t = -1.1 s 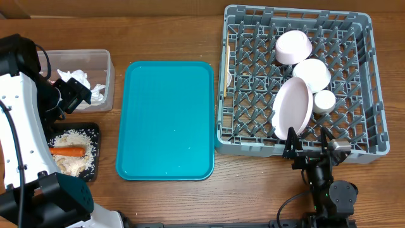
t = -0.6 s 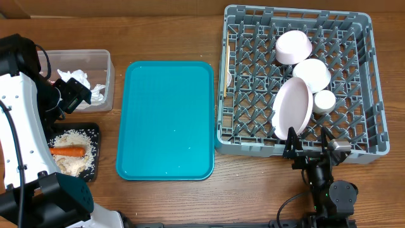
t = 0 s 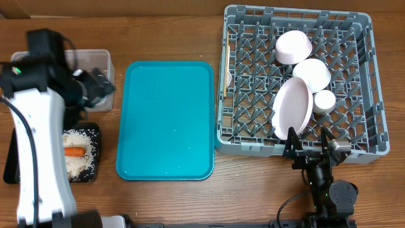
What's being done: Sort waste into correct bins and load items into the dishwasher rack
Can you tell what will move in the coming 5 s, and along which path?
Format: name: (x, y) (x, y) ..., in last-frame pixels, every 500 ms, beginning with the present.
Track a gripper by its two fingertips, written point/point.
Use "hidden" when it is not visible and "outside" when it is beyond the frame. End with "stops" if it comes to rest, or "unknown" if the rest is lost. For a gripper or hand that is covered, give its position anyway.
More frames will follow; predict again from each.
robot's left gripper: (84, 116)/(112, 92) (97, 163)/(130, 145) (112, 127)/(145, 126) (118, 132)/(149, 134) (114, 134)/(146, 135) stops

